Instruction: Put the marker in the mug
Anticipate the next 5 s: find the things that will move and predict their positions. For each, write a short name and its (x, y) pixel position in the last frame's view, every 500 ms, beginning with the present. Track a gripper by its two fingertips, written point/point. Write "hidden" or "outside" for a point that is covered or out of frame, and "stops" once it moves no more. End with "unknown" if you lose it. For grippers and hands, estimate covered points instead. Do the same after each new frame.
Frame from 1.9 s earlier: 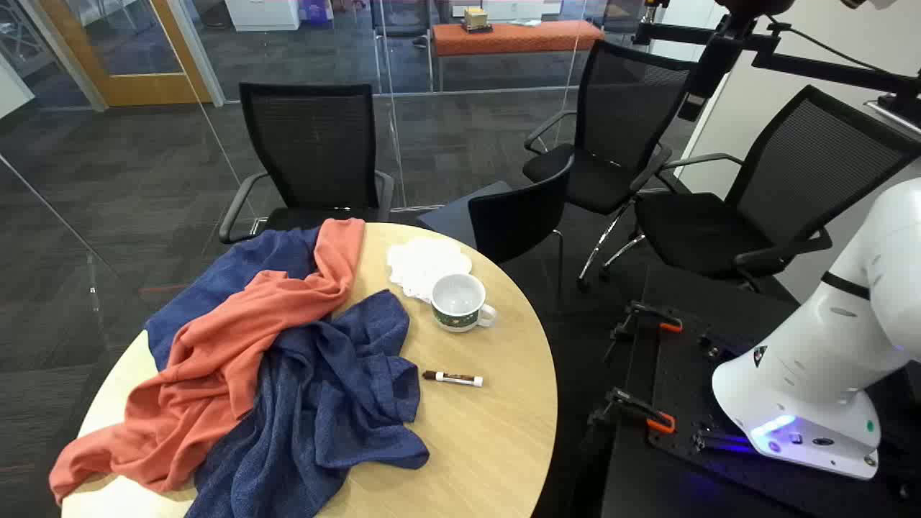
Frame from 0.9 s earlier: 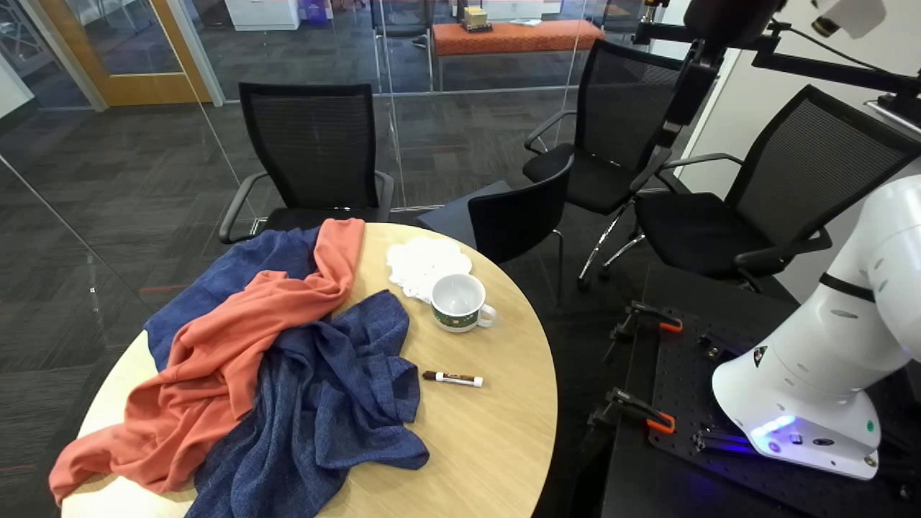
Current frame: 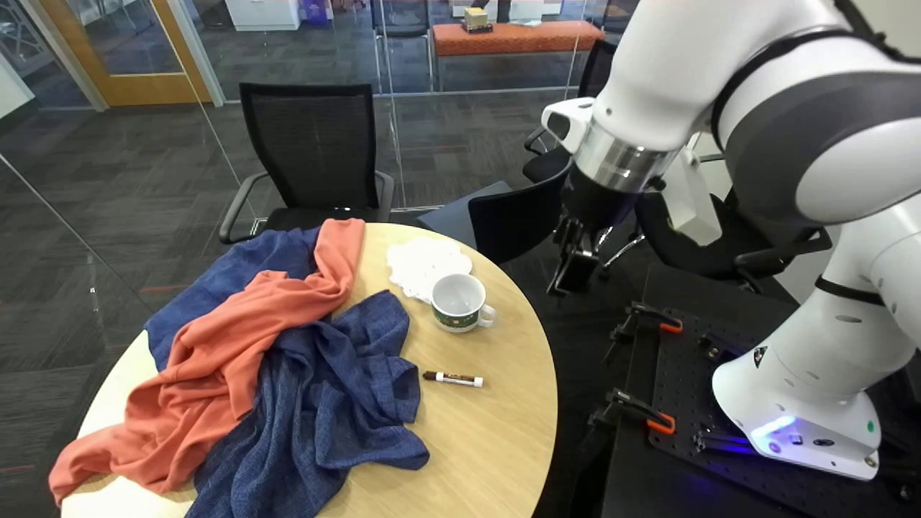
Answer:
gripper: (556, 243)/(553, 291) (538, 271)/(536, 321) (534, 274)/(532, 323) (509, 299)/(506, 347) (488, 327)/(486, 374) (467, 343)/(465, 387) (455, 350)/(451, 391) (453, 355)/(448, 395) (452, 358)/(447, 397) (451, 371)/(449, 389) (445, 371)/(443, 380)

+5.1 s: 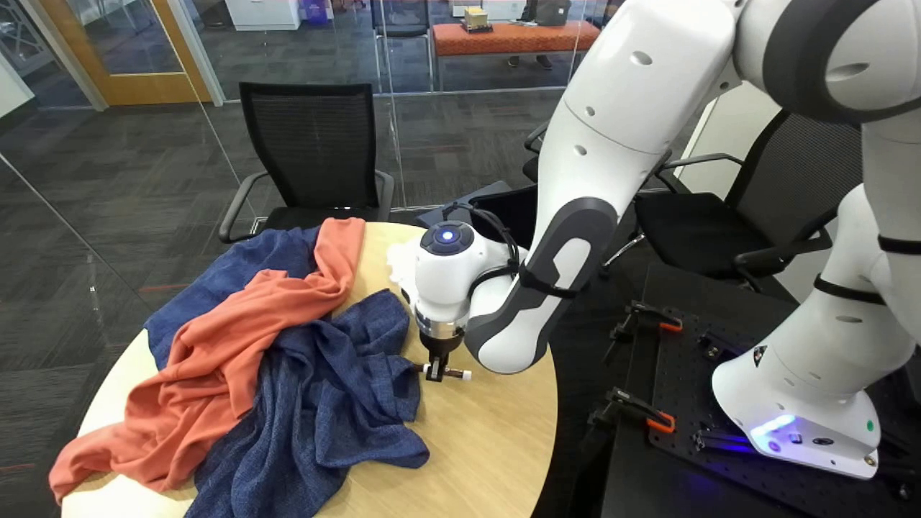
white marker with dark cap: (440, 371) (429, 335) (424, 325) (422, 305) (419, 285) (417, 272) hidden hidden hidden hidden hidden
gripper: (439, 365)/(437, 374) (425, 328)/(422, 336) (422, 320)/(418, 329) (425, 307)/(421, 315) (425, 276)/(419, 283) (418, 263)/(411, 269) (431, 255)/(423, 260) (440, 254)/(432, 257) (450, 257)/(442, 260) (455, 268)/(448, 271) (459, 275)/(449, 279)

